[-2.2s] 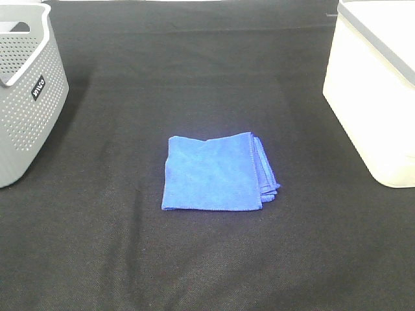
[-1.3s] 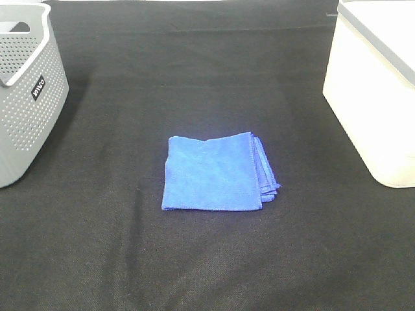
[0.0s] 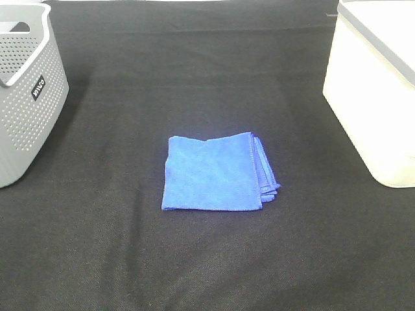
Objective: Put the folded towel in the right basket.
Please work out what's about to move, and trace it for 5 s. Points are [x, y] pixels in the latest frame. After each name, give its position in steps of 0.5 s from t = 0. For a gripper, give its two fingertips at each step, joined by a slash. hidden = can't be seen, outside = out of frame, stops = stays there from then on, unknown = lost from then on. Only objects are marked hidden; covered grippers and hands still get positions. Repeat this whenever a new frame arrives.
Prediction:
folded blue towel: [218, 173] [218, 173] [218, 173] [218, 173] [218, 173] [218, 173] [218, 173] [218, 173] [218, 173] [204, 176] [208, 133]
black robot gripper: outside outside outside outside outside outside [252, 139]/[306, 155] [246, 151]/[294, 163] [238, 158]/[280, 168] [206, 171]/[231, 175] [203, 119]/[216, 122]

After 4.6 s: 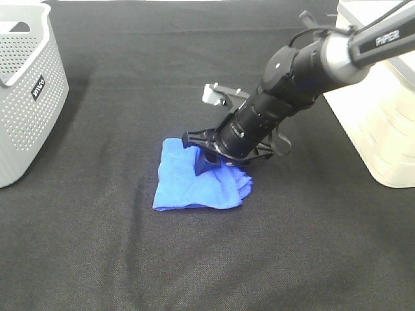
folded blue towel: [200, 177] [210, 122] [276, 0] hidden hidden hidden hidden hidden hidden hidden hidden
black robot gripper: [198, 174]/[219, 176] [204, 105]/[216, 108] outside outside outside outside outside outside outside outside outside

